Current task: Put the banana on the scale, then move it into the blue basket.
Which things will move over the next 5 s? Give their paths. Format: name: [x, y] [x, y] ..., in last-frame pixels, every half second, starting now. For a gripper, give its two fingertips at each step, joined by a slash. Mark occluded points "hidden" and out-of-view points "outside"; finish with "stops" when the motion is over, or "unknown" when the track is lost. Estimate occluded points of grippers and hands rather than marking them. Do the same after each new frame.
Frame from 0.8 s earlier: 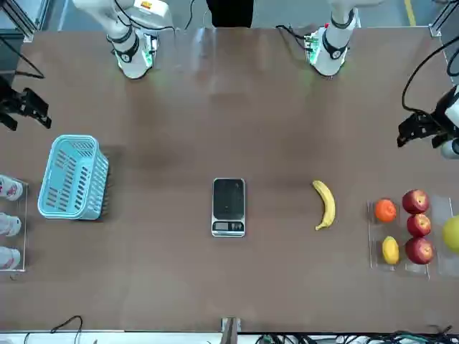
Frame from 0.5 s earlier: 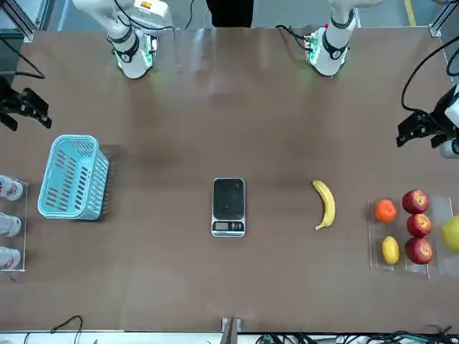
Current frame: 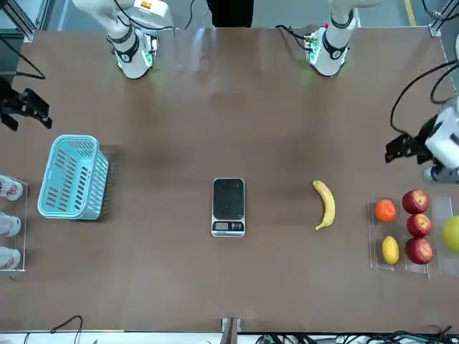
yellow banana: [327, 205] [327, 205] [327, 205] [327, 205] [328, 205] [331, 205] [299, 201] [240, 201] [236, 201] [231, 202] [231, 202]
left gripper: [50, 128]/[47, 113] [50, 128]/[47, 113] [50, 128]/[47, 113] [52, 129]/[49, 114] [53, 130]/[50, 115] [54, 130]/[51, 115] [54, 131]/[51, 116] [54, 134]/[52, 118] [56, 136]/[53, 120] [58, 138]/[55, 123] [86, 164]/[84, 148]
right gripper: [387, 148]/[387, 162] [349, 188]/[351, 198] [324, 196]/[336, 202] [321, 197]/[334, 200] [323, 197]/[335, 200] [327, 196]/[338, 199] [295, 191]/[306, 193] [237, 194]/[247, 196] [231, 195]/[243, 197] [226, 196]/[238, 199] [272, 190]/[280, 197]

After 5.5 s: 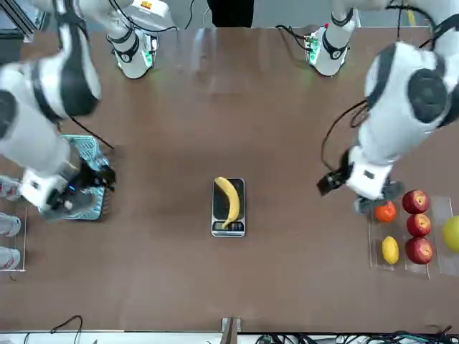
yellow banana: [230, 202] [230, 202] [230, 202] [230, 202] [231, 202] [191, 200] [141, 197] [92, 193] [67, 177] [66, 171] [79, 186]
left gripper: [113, 190]/[113, 174] [197, 194]/[197, 181] [225, 200]/[236, 193] [228, 202]/[242, 198] [229, 202]/[240, 198] [190, 198]/[200, 194] [141, 194]/[151, 189] [92, 189]/[101, 184] [67, 176]/[76, 172] [66, 171]/[76, 168] [70, 174]/[68, 161]
right gripper: [318, 184]/[322, 196] [377, 139]/[377, 154] [385, 125]/[385, 140] [387, 124]/[387, 140] [390, 125]/[390, 140] stops

